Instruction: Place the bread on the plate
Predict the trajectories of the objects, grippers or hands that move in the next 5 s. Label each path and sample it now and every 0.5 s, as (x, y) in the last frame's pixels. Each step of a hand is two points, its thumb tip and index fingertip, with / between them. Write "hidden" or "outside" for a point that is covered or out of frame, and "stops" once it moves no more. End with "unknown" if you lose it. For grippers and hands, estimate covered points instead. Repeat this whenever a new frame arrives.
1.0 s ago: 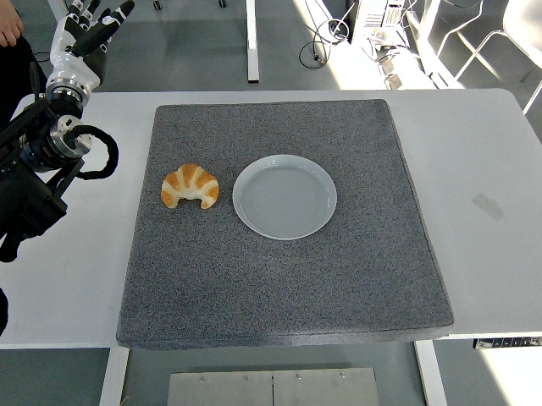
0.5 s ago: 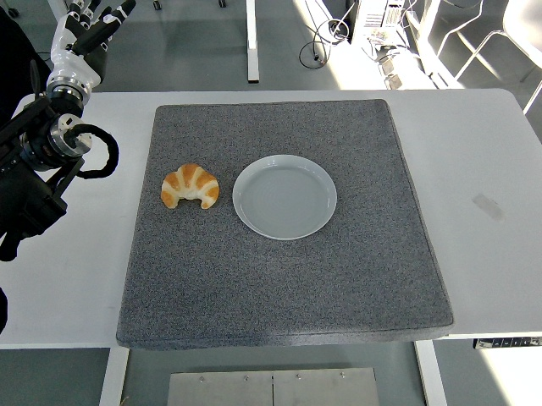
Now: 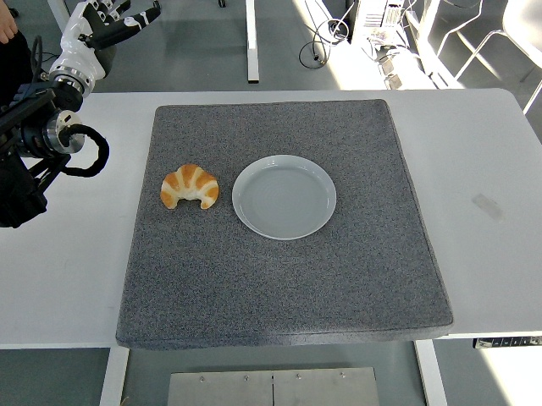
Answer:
robot hand: (158, 8)/(130, 0) (177, 33)/(154, 0) (198, 94)/(187, 29) (187, 116)/(186, 49) (179, 159)/(190, 95) (187, 189)/(204, 129) (181, 198)/(201, 140) (186, 203)/(207, 148) (191, 200)/(212, 159) (192, 195)/(210, 166) (192, 195)/(207, 171)

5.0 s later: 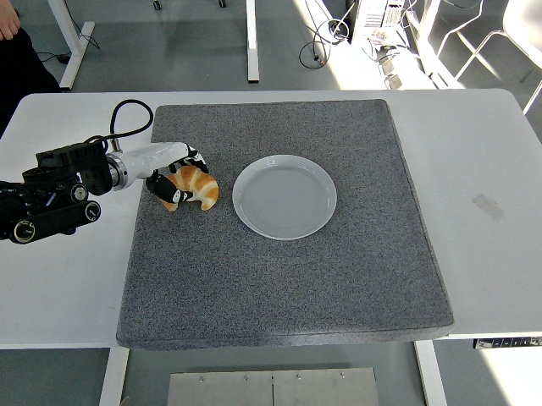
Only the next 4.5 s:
croissant: (190, 187) (184, 179) (197, 142) (253, 144) (282, 167) (278, 182) (274, 189) stops
robot hand: (192, 195)/(207, 172) (187, 185)/(201, 164) (201, 147)/(213, 125) (256, 149)/(271, 127) (285, 172)/(301, 151) (280, 187)/(296, 167) (280, 189)/(295, 165) (295, 161)/(309, 111) (271, 74)/(257, 21) (201, 19)/(173, 0)

